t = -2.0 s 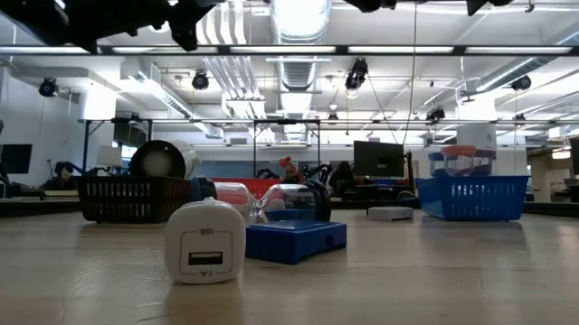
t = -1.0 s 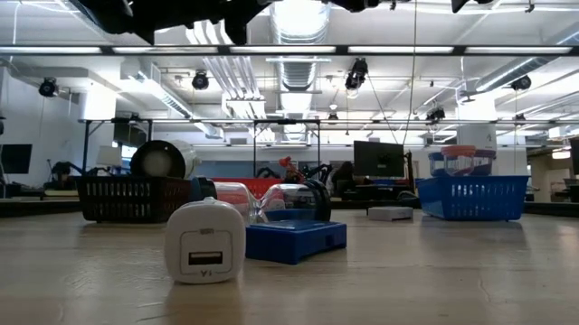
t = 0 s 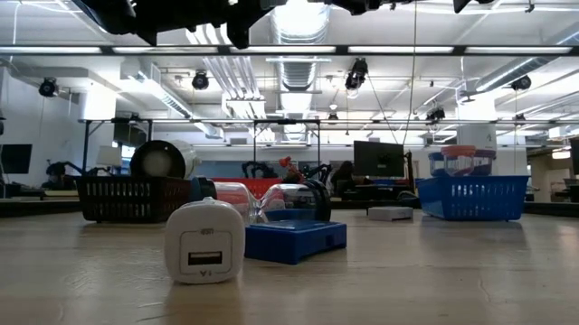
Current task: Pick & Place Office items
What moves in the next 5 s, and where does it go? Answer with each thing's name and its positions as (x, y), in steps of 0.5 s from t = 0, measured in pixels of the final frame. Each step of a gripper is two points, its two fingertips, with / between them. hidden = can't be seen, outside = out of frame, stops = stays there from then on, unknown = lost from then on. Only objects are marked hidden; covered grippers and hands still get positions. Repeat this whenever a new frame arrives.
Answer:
hourglass with blue caps: (277, 1) (307, 5) (378, 20) (439, 46) (469, 84) (498, 122) (496, 153) (509, 173) (506, 176) (501, 179) (497, 180)
robot's left gripper: outside (255, 1)/outside (198, 36)/(178, 17) (168, 53)/(167, 52) stops
robot's right gripper: outside outside outside/(388, 3) (465, 17)/(462, 32) (516, 64)/(512, 73) (501, 103)/(499, 108) (498, 137)/(496, 140) (507, 162)/(505, 163) (505, 167)/(502, 168) (504, 168)/(501, 169) (493, 158)/(490, 161)

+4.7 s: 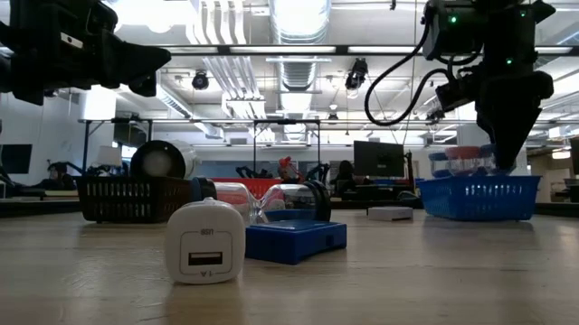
robot's left gripper: (169, 55)/(167, 54) (169, 56)/(167, 55) (169, 56)/(167, 55) (170, 55)/(169, 54) (199, 78)/(198, 77) (227, 132)/(222, 130) (258, 160)/(217, 164) (256, 193)/(203, 202) (252, 222)/(199, 230) (240, 223)/(214, 227) (250, 148)/(228, 152)
robot's right gripper: (503, 169)/(500, 170) (473, 122)/(470, 129) outside outside outside (461, 1)/(461, 2) (461, 8)/(460, 8) stops

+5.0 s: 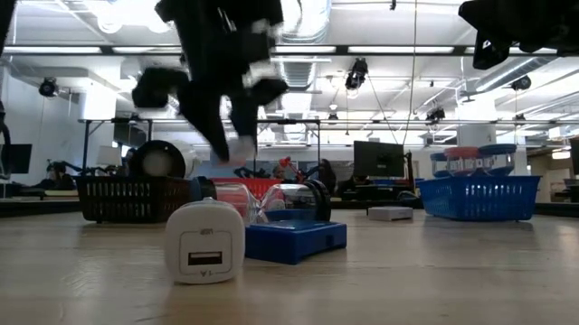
small white adapter: (233, 152) (212, 152) (191, 152) (171, 152) hidden hidden hidden hidden hidden hidden hidden
robot's left gripper: (250, 158)/(227, 162) (218, 34)/(203, 30) (180, 87)/(174, 81) (175, 151)/(172, 151) (169, 187)/(167, 191) (167, 197)/(163, 203) (181, 171)/(173, 178) (233, 63)/(214, 49) (216, 27)/(215, 26) (175, 66)/(175, 66) (170, 78)/(169, 78)
robot's right gripper: (461, 8)/(460, 9) (461, 9)/(460, 9) (461, 9)/(460, 9) (458, 15)/(458, 15) (458, 15)/(458, 15) (458, 15)/(458, 15) (458, 15)/(458, 15) (458, 15)/(458, 15) (458, 15)/(458, 15) (449, 11)/(449, 11) (410, 15)/(410, 16)

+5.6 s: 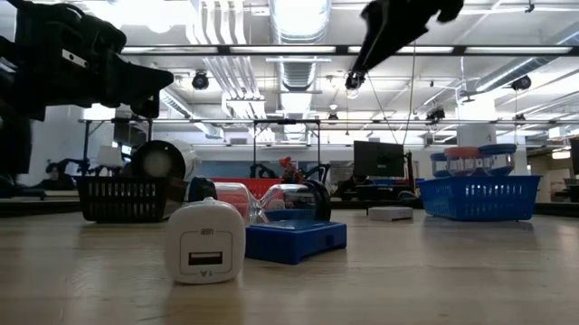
small flat white box: (390, 213) (390, 213) (390, 213) (392, 210) (383, 177) (352, 77) (390, 29) (420, 54) (402, 70) (348, 79) (294, 88)
robot's right gripper: (365, 69)/(357, 69) (376, 156)/(352, 151) (397, 197)/(367, 193) (407, 225)/(380, 221) (382, 189)/(369, 188) (333, 41)/(325, 49) outside/(390, 5) (424, 34)/(415, 46) (426, 54)/(418, 65) (397, 48)/(393, 60) (287, 69)/(289, 75)

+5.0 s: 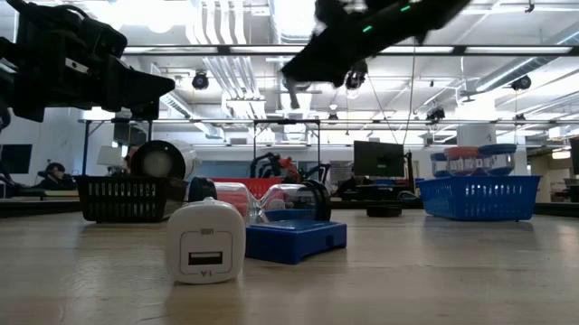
small flat white box: (290, 88) (252, 160) (250, 188) hidden hidden hidden hidden hidden hidden hidden hidden
robot's left gripper: (172, 84)/(171, 84) (172, 84)/(171, 84) (172, 86)/(171, 85) (172, 86)/(171, 85) (172, 87)/(170, 86) (172, 87)/(170, 87) (171, 95)/(169, 94) (176, 102)/(175, 102) (211, 81)/(208, 80) (276, 128)/(251, 125) (281, 186)/(228, 194)
robot's right gripper: (281, 75)/(284, 81) (236, 151)/(240, 153) (238, 175)/(243, 176) (241, 156)/(250, 160) (286, 7)/(287, 17) outside (417, 33)/(417, 33) (431, 36)/(431, 36) (430, 38)/(430, 38) (430, 40)/(430, 40) (429, 43)/(429, 43)

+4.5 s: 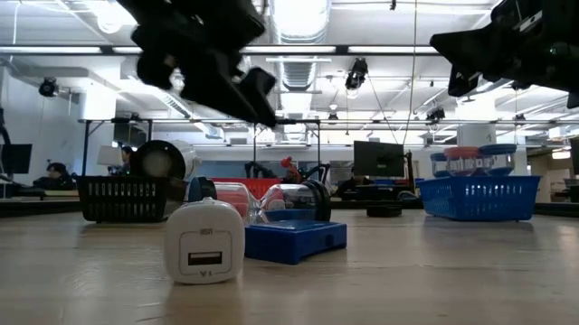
red and white plug adapter: hidden hidden hidden hidden hidden (222, 91) (159, 67) (145, 86) (152, 133) (149, 173) hidden
robot's left gripper: (273, 123)/(250, 119) (280, 184)/(228, 191) (291, 193)/(238, 209) (291, 216)/(249, 229) (272, 220)/(247, 226) (233, 77)/(214, 76) (166, 69)/(157, 63) (156, 85)/(149, 79) (160, 127)/(159, 124) (155, 181)/(154, 183) (154, 188)/(153, 193)

